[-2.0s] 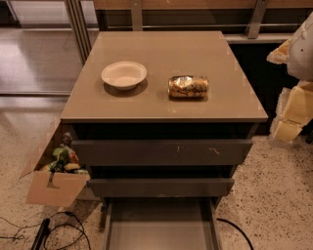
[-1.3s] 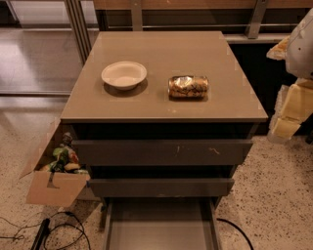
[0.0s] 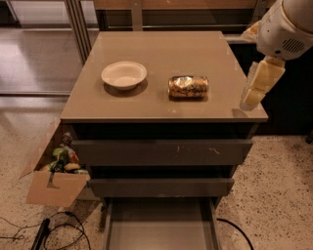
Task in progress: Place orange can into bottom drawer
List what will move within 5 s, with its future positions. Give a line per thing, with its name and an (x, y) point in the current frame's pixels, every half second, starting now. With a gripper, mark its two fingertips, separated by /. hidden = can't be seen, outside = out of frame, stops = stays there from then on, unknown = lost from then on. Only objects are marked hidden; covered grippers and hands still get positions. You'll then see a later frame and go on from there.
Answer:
robot gripper: (245, 107)/(242, 37) (221, 104)/(224, 39) (206, 104)/(212, 46) (197, 106)/(205, 54) (194, 105)/(201, 55) (192, 104)/(198, 56) (190, 106)/(194, 61) (185, 100)/(190, 71) (185, 95)/(189, 74) stops

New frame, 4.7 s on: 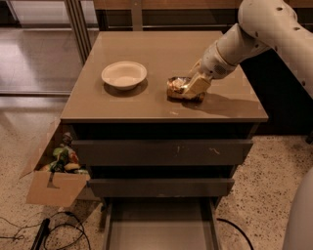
orange can: (186, 89) (187, 87) (196, 84) (210, 89) (224, 112) (224, 126) (223, 140) (200, 162) (188, 182) (189, 187) (182, 189)
robot gripper: (184, 96)/(188, 76) (185, 94)/(189, 74) (194, 92)/(197, 70) (206, 99)/(210, 74) (219, 123)/(226, 95) (219, 136)/(225, 109) (218, 150)/(224, 123) (197, 173)/(202, 147) (184, 191)/(190, 168) (185, 197)/(192, 175) (179, 199)/(185, 177)

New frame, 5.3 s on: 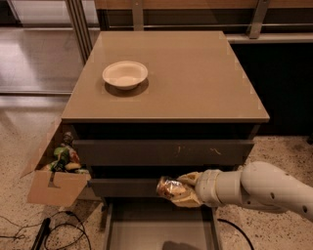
orange can: (176, 191) (168, 193) (166, 197) (166, 203) (167, 209) (167, 215) (165, 224) (165, 227) stops
robot gripper: (172, 201)/(178, 179) (165, 202)/(170, 182) (163, 206)/(168, 187) (163, 210)/(168, 193) (164, 216)/(168, 199) (164, 222)/(169, 205) (163, 230)/(167, 213) (162, 234)/(167, 217) (162, 235)/(167, 219) stops

